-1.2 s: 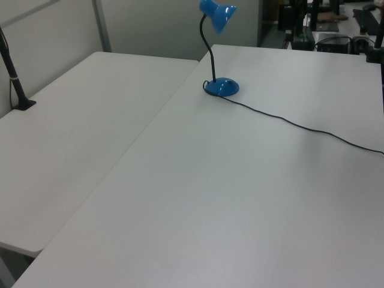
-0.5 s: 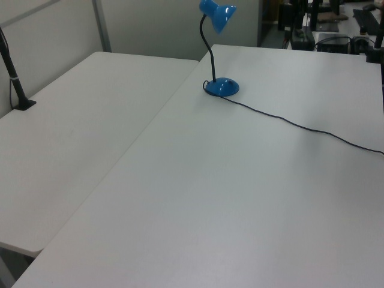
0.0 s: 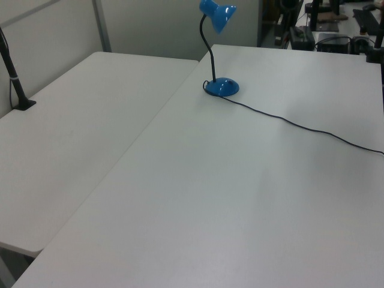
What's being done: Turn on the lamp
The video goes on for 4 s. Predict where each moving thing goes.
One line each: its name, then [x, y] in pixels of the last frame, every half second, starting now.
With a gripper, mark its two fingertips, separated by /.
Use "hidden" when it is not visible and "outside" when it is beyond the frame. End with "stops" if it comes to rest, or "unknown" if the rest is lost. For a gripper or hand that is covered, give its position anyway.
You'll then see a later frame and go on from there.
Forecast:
gripper: [280, 44]/[279, 45] [251, 65]/[251, 66] [234, 76]/[234, 76] [230, 78]/[230, 78] [230, 80]/[230, 80] [229, 80]/[229, 81] [228, 72]/[228, 72] [249, 57]/[249, 57] [291, 47]/[287, 52]

